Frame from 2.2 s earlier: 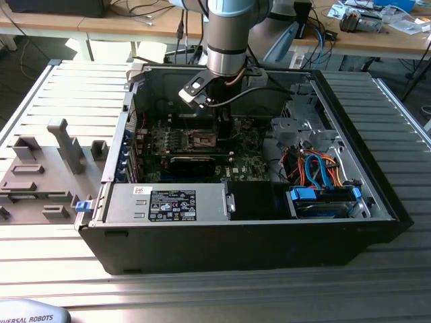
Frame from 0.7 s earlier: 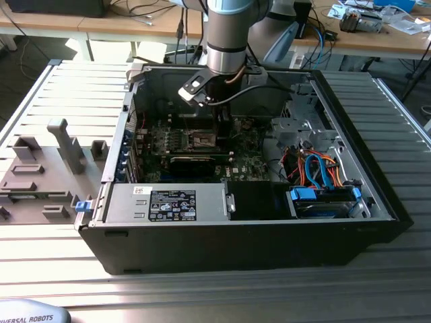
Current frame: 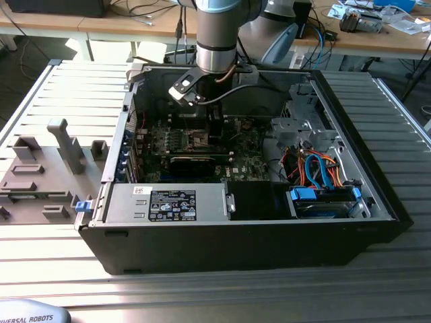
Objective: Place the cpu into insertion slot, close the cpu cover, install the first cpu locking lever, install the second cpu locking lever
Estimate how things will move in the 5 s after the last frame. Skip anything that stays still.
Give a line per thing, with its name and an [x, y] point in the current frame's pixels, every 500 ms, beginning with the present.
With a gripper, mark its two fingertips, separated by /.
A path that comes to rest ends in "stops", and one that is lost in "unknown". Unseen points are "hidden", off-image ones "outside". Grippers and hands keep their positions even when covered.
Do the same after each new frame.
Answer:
gripper: [212, 144]/[210, 133] [212, 142]/[210, 131] [209, 142]/[206, 130] [205, 141]/[202, 130] [203, 141]/[201, 130] [203, 141]/[200, 130] [203, 142]/[200, 129] [203, 142]/[200, 129] [204, 144]/[201, 131] stops

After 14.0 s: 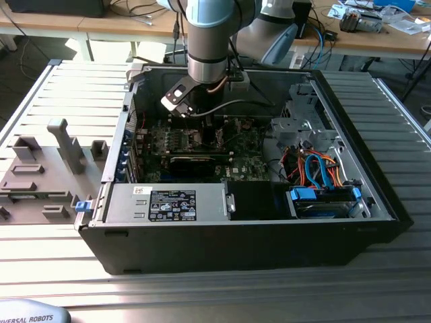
gripper: [206, 148]/[203, 133] [206, 145]/[203, 129] [205, 142]/[204, 133] [204, 140]/[204, 139] [204, 140]/[204, 140] [205, 139]/[205, 139] [207, 136]/[207, 136] [209, 135]/[209, 135] [210, 130]/[210, 130] [210, 123]/[210, 123] [210, 120]/[210, 120]

